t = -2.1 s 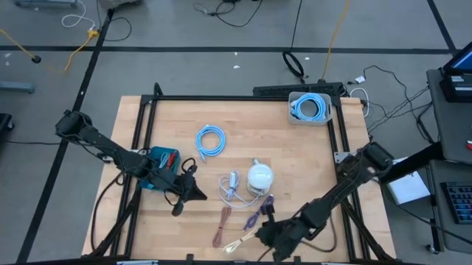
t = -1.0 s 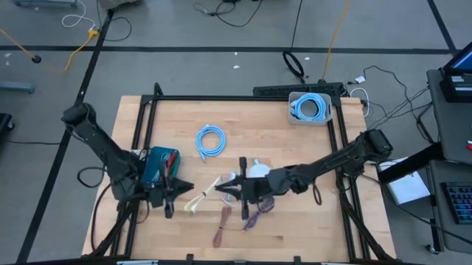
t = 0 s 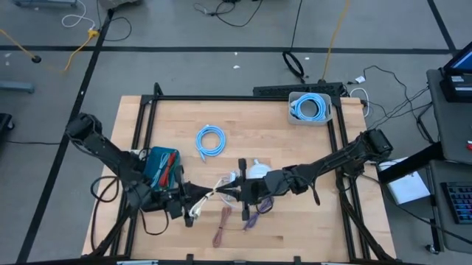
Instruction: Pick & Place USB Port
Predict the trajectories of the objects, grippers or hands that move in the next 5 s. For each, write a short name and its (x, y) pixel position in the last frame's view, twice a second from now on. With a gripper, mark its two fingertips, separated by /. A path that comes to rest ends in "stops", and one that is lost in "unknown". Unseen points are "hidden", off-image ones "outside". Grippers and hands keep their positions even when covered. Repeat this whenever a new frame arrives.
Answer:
white bundled USB cable: (206, 198) (179, 159) hidden hidden hidden (167, 126) (157, 158) (158, 171) stops
robot's left gripper: (213, 192)/(213, 193) (189, 151)/(189, 151) (167, 116)/(167, 116) (150, 59)/(150, 59) (168, 99)/(168, 99) (161, 132)/(161, 132) (154, 157)/(154, 157) (155, 170)/(155, 170) (152, 171)/(153, 171) (151, 170)/(153, 171) (145, 167)/(154, 172)
robot's right gripper: (216, 190)/(216, 190) (225, 212)/(225, 206) (241, 214)/(241, 205) (241, 212)/(241, 205) (242, 206)/(243, 199) (246, 195)/(247, 189) (249, 195)/(250, 189) (249, 196)/(250, 189) stops

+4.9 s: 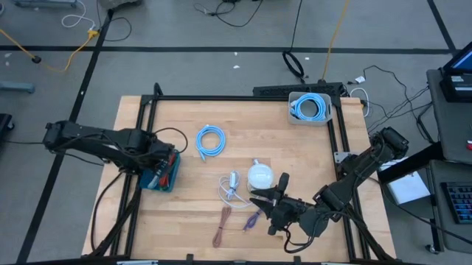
pink bundled USB cable: (221, 227) (221, 227) (221, 227) (221, 227) (221, 227) (221, 227) (221, 227) (214, 218) (196, 198) (181, 181) hidden
robot's left gripper: (146, 167)/(153, 171) (170, 157)/(177, 164) (203, 186)/(208, 194) (208, 210)/(213, 219) (213, 223)/(218, 232) (217, 212)/(222, 222) (217, 219)/(222, 229) (221, 227)/(222, 228) (192, 192)/(192, 192) (162, 167)/(162, 167) (154, 166)/(154, 166)
robot's right gripper: (250, 198)/(251, 192) (250, 198)/(251, 192) (251, 197)/(252, 191) (257, 190)/(260, 185) (261, 187)/(263, 181) stops

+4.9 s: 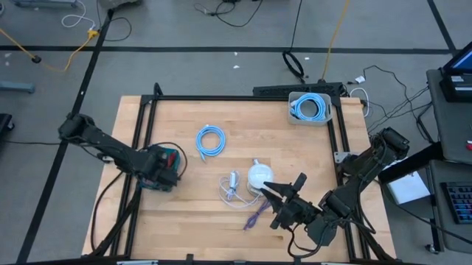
purple bundled USB cable: (259, 213) (259, 213) (259, 213) (259, 213) (257, 214) (254, 216) (254, 219) (260, 225) (264, 223) (260, 210) (256, 200)
robot's left gripper: (152, 165)/(153, 166) (151, 164)/(157, 166) (168, 156)/(176, 162) (211, 197)/(213, 209) (214, 197)/(216, 209) (214, 197)/(216, 209) (214, 197)/(216, 209) (207, 185)/(212, 197) (218, 191)/(223, 203) (238, 193)/(241, 207) (244, 192)/(246, 207)
robot's right gripper: (261, 188)/(264, 183) (261, 188)/(264, 183) (257, 200)/(259, 194) (266, 219)/(265, 213) (267, 218)/(266, 212) (260, 220)/(257, 210) (263, 219)/(263, 218) (257, 219)/(257, 218) (272, 226)/(271, 225) (267, 210)/(267, 209) (256, 199)/(255, 198)

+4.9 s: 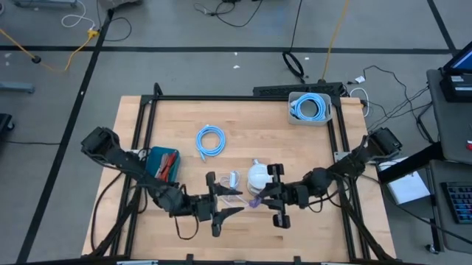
purple bundled USB cable: (257, 199) (249, 201) (241, 203) (211, 176) (177, 142) (190, 113) (157, 137) (159, 166) (160, 169) stops
robot's left gripper: (243, 193)/(244, 207) (248, 188)/(249, 203) (246, 198)/(246, 199) (200, 171)/(201, 172) (172, 146)/(173, 146) (187, 118)/(187, 118) (150, 143)/(150, 143) (156, 167)/(157, 168) (154, 173)/(154, 174) (152, 174)/(155, 176) (156, 160)/(166, 167)
robot's right gripper: (257, 201)/(257, 200) (245, 204)/(245, 203) (241, 207)/(240, 204) (258, 211)/(260, 200) (265, 209)/(268, 199) (263, 208)/(266, 198) (260, 204)/(263, 195) stops

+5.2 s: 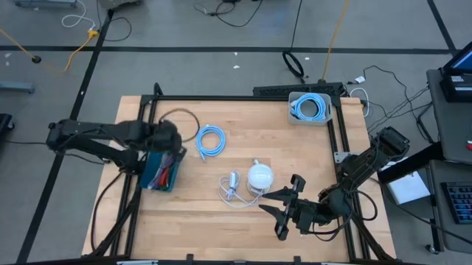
coiled blue cable: (210, 141) (210, 141) (210, 141) (205, 133) (199, 149) (199, 168) (209, 182) (219, 186) (226, 178) (228, 175) (229, 174)
robot's left gripper: (170, 140)/(179, 146) (199, 127)/(208, 131) (197, 136)/(204, 139) (195, 120)/(196, 121) (191, 140)/(192, 142) (205, 153)/(204, 155) (218, 183)/(217, 185) (226, 166)/(226, 168) (236, 166)/(236, 167) (234, 160)/(234, 161) (234, 158)/(234, 159)
robot's right gripper: (260, 206)/(262, 197) (260, 205)/(263, 196) (260, 202)/(263, 193) (261, 191)/(265, 183) (253, 180)/(255, 172) (239, 171)/(240, 165) (242, 186)/(240, 180) (243, 190)/(241, 183) (241, 189)/(240, 182) (243, 193)/(240, 185) (244, 196)/(240, 182)

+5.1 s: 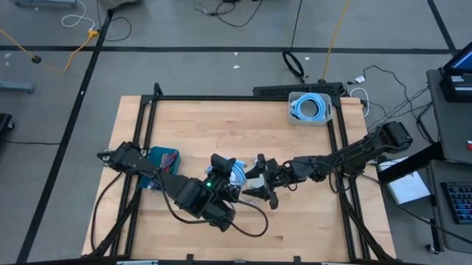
coiled blue cable: (229, 174) (229, 181) (234, 182) (249, 207) (248, 215) (248, 217) (249, 219) (235, 162) stops
robot's left gripper: (234, 158)/(234, 159) (232, 169)/(233, 172) (190, 189)/(195, 201) (175, 157)/(180, 166) (171, 158)/(175, 168) (192, 244)/(191, 245) (217, 134)/(217, 138) (210, 128)/(208, 133) (219, 134)/(216, 147) (226, 145)/(222, 160) (217, 140)/(213, 155)
robot's right gripper: (243, 194)/(239, 181) (241, 183)/(240, 182) (249, 193)/(248, 192) (276, 221)/(276, 221) (268, 215)/(268, 215) (269, 217)/(268, 216) (271, 220)/(271, 219) (250, 169)/(249, 168) stops

